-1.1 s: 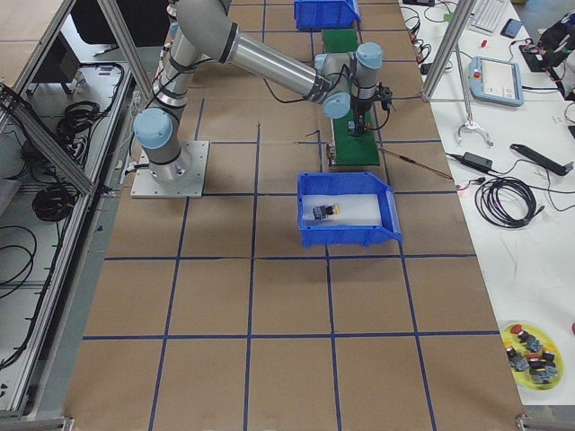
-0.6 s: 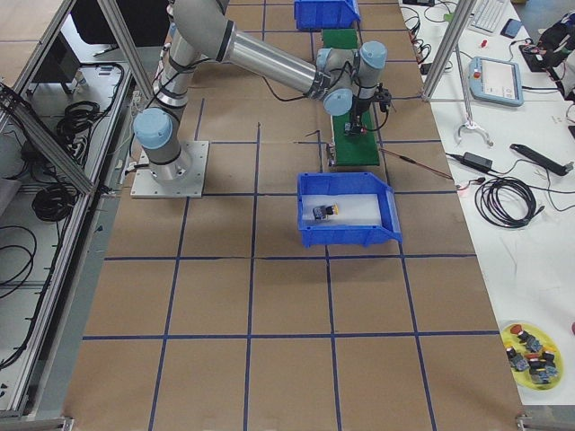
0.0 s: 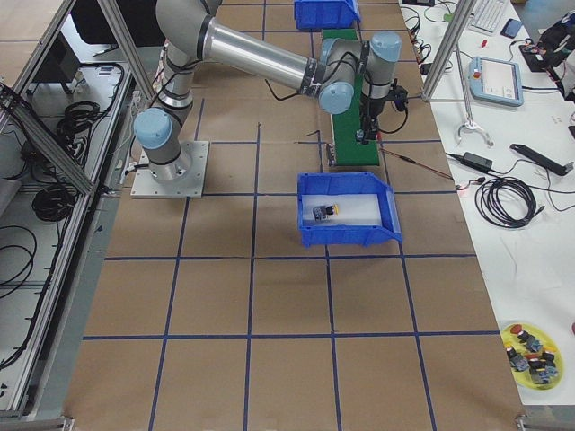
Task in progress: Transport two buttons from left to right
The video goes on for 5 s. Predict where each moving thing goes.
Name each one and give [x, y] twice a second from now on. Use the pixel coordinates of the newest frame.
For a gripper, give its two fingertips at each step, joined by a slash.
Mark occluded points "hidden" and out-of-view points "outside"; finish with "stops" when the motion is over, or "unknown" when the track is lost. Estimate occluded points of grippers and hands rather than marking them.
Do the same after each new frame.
red push button: [367, 136] [365, 164] [363, 193] [361, 204] [359, 208] stops
robot's right gripper: [361, 133]/[362, 141] [363, 160]/[366, 170] [357, 194]/[361, 204] [357, 206]/[361, 216] [353, 207]/[356, 217] [353, 201]/[359, 220] [365, 188]/[373, 210] [384, 135]/[396, 157] [366, 92]/[369, 115] [333, 59]/[333, 79] [317, 58]/[317, 77]

